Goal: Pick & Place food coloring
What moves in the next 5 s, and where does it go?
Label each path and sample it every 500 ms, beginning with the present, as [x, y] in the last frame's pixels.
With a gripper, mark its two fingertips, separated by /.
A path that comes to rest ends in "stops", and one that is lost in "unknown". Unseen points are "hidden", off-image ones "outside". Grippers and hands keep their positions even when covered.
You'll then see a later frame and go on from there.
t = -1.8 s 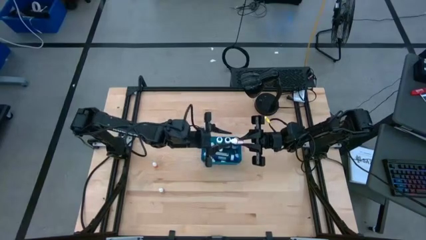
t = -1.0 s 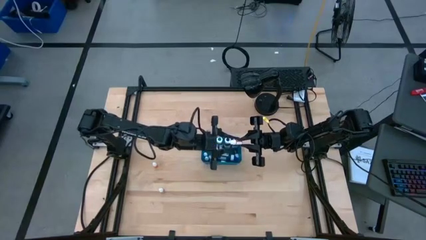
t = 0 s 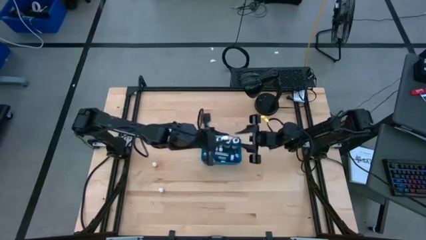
pink food coloring bottle: [229, 139] hidden hidden hidden hidden hidden hidden hidden hidden hidden [223, 152]
robot's left gripper: [231, 135]/[231, 138] [224, 147]/[224, 150] [234, 155]/[234, 158] [235, 153]/[234, 156] [233, 155]/[232, 158] [232, 159]/[231, 162] [231, 159]/[231, 164] [232, 158]/[231, 167] [228, 164]/[226, 171] [195, 156]/[197, 162] [154, 159]/[158, 162]
robot's right gripper: [235, 143]/[235, 134] [242, 130]/[245, 119] [241, 132]/[243, 121] [240, 133]/[242, 122] [246, 133]/[247, 122] [249, 135]/[250, 124] [248, 136]/[249, 124] [248, 136]/[249, 124] [248, 136]/[249, 124] [252, 131]/[254, 120] [256, 131]/[258, 120]

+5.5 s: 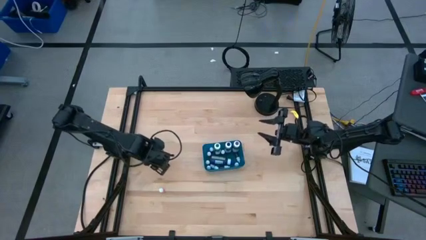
robot's left gripper: [153, 160]/[157, 163] [151, 161]/[158, 165] [155, 163]/[162, 169] [154, 165]/[160, 171] [154, 164]/[161, 170] [155, 164]/[161, 170] [157, 165]/[159, 167] [184, 156]/[185, 158] [217, 153]/[217, 156] [216, 161]/[216, 163] [217, 159]/[217, 162]

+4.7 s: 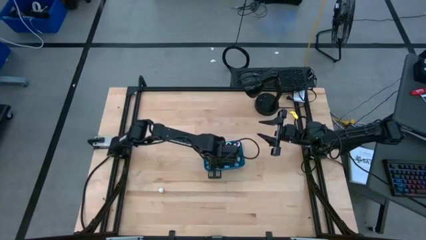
robot's left gripper: [216, 161]/[216, 164] [217, 156]/[218, 159] [213, 162]/[213, 164] [213, 162]/[213, 165] [216, 166]/[216, 169] [217, 163]/[217, 169] [204, 158]/[204, 160] [171, 179]/[172, 180] [165, 183]/[169, 189] [162, 189]/[167, 196] [155, 186]/[161, 194]

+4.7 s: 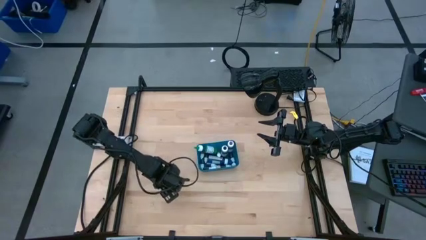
robot's left gripper: [161, 185]/[166, 193] [155, 189]/[161, 196] [158, 188]/[163, 195] [160, 186]/[165, 194] [163, 188]/[164, 191] [202, 155]/[202, 158] [205, 160]/[205, 163] [204, 162]/[204, 167] [206, 160]/[207, 166] [211, 148]/[211, 155] [181, 132]/[181, 139]

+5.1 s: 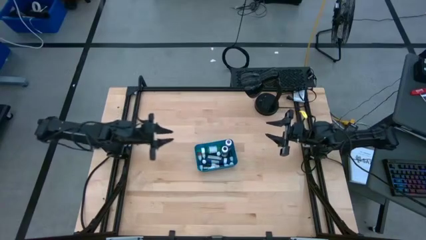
robot's left gripper: [175, 132]/[176, 139] [163, 132]/[164, 139] [163, 134]/[163, 140] [166, 131]/[167, 137] stops
robot's right gripper: [265, 133]/[267, 123] [269, 126]/[272, 117] [270, 144]/[269, 134] [273, 153]/[269, 143] stops

